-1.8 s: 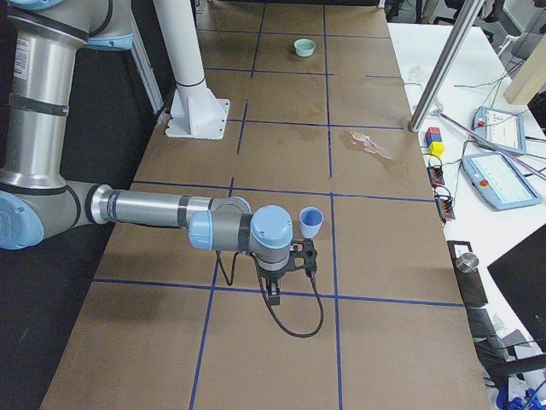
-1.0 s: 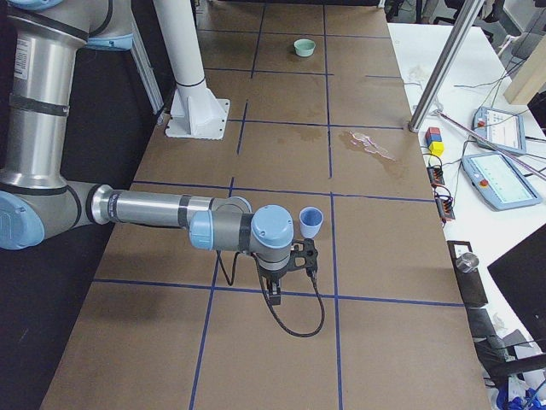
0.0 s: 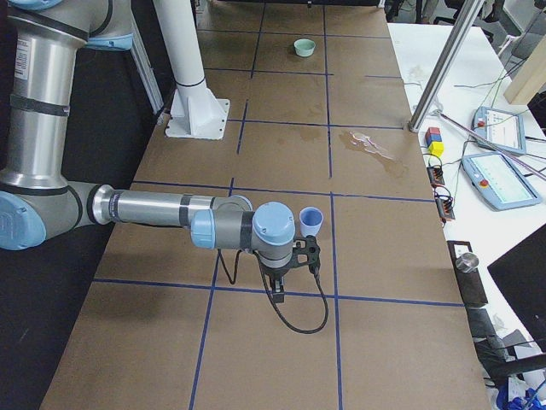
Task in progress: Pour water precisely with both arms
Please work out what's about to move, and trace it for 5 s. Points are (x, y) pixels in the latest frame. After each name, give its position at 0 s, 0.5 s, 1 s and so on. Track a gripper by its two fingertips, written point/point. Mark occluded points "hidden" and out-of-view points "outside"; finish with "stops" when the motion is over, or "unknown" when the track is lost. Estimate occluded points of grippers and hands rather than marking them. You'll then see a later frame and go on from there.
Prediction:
light green bowl: (305, 48) (305, 48) (304, 48) (303, 48) (304, 49) (309, 54) (312, 64) (310, 87) (307, 109) (304, 115) (302, 119)
robot's left gripper: (313, 5)/(309, 11) (308, 28)/(307, 33) (304, 40)/(303, 45) (302, 46)/(301, 50) (301, 50)/(301, 50) (308, 50)/(308, 51) (309, 67)/(309, 67) (304, 94)/(304, 95) (303, 109)/(304, 110) (300, 116)/(300, 116) (299, 115)/(300, 118)

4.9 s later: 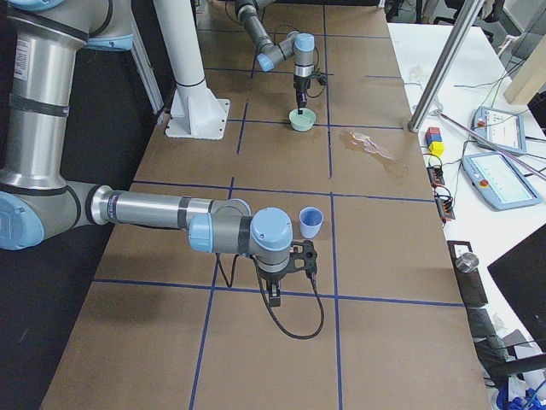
robot's left gripper: (299, 116)/(300, 118) (300, 108)/(303, 116) (301, 81)/(304, 89) (303, 60)/(303, 68) stops
robot's right gripper: (272, 268)/(275, 298) (278, 263)/(282, 294) (286, 254)/(293, 284) (299, 232)/(309, 260) (305, 190)/(311, 216) (297, 178)/(300, 201) (287, 194)/(289, 217) (283, 201)/(284, 221) (286, 211)/(287, 231) (292, 213)/(294, 233) (301, 211)/(303, 231)

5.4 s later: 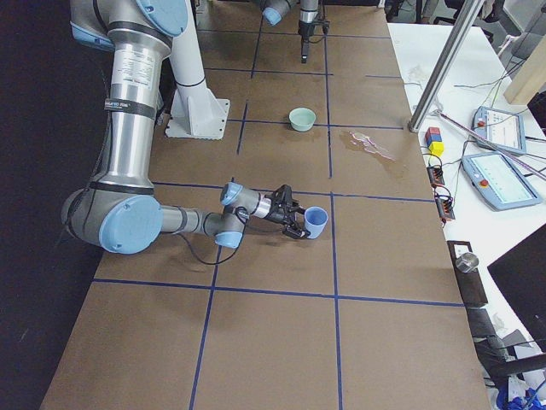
light blue cup: (315, 222) (317, 222) (319, 222) (322, 220) (324, 214) (325, 189) (326, 164) (322, 141) (318, 121) (315, 109) (313, 108)
robot's right gripper: (308, 215)/(310, 234) (316, 219)/(317, 238) (322, 217)/(323, 237) (326, 218)/(327, 234) (326, 209)/(328, 225) (327, 182)/(332, 197) (327, 164)/(334, 177) (325, 141)/(331, 152) (319, 121)/(324, 127) (318, 110)/(324, 111) (316, 113)/(321, 110)

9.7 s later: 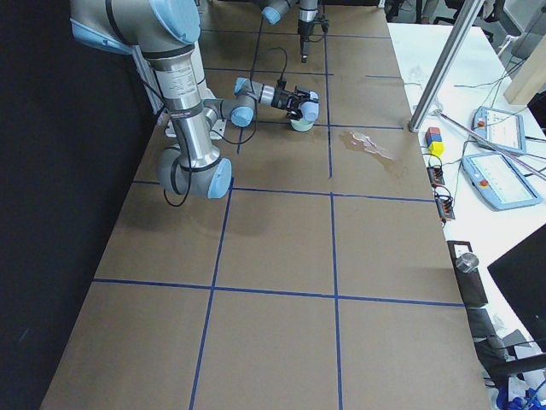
light blue cup: (310, 106) (311, 103) (313, 101) (315, 108) (317, 119) (319, 148) (322, 181) (325, 214) (325, 220) stops
robot's right gripper: (313, 116)/(319, 103) (315, 111)/(320, 99) (315, 105)/(322, 101) (318, 104)/(323, 109) (321, 126)/(324, 135) (323, 158)/(325, 171) (325, 193)/(327, 208) (329, 214)/(330, 230) (329, 219)/(330, 234) (329, 216)/(330, 232) (328, 214)/(329, 232)

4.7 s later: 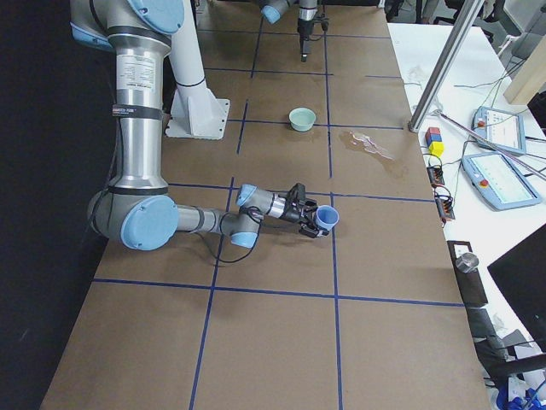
robot's left gripper: (302, 58)/(304, 65) (302, 57)/(303, 64) (302, 57)/(303, 64) (302, 57)/(303, 64) (302, 57)/(303, 64) (302, 57)/(303, 64) (302, 57)/(303, 64) (302, 58)/(303, 65) (303, 58)/(304, 65) (302, 61)/(304, 68) (299, 69)/(301, 77)
robot's right gripper: (328, 214)/(329, 233) (328, 214)/(329, 233) (319, 213)/(321, 232) (304, 213)/(307, 232) (290, 219)/(293, 240) (283, 223)/(287, 246) (287, 232)/(292, 255) (300, 245)/(306, 271) (310, 256)/(316, 286) (308, 267)/(313, 297) (294, 262)/(299, 294)

